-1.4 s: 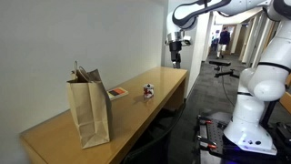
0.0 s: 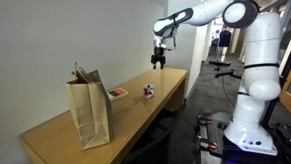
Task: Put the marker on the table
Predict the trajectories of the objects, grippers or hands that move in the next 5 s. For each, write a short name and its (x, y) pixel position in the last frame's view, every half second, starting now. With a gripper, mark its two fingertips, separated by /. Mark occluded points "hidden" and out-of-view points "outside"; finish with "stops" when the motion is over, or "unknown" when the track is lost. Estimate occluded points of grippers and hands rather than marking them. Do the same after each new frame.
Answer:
white marker with black cap: (148, 90) (148, 90) (148, 90) (148, 90) (148, 90) (148, 90) (148, 90) (147, 90) (145, 84) (143, 76) (140, 76)
gripper: (161, 69)/(155, 69) (152, 72)/(143, 72) (153, 76)/(144, 77) (153, 81)/(144, 81) (151, 84)/(145, 84) (151, 87)/(146, 87) (151, 89)/(146, 90) (150, 89)/(147, 89) (148, 82)/(145, 82) (145, 75)/(143, 75) (140, 79)/(138, 79)

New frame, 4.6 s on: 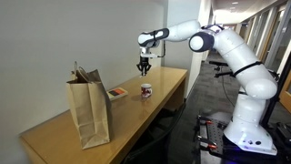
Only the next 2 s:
white marker with black cap: (142, 75) (140, 76) (140, 85) (140, 90) (140, 90)
gripper: (144, 76)/(142, 76) (140, 78)/(138, 78) (141, 79)/(138, 79) (142, 76)/(135, 76) (142, 67)/(133, 66)

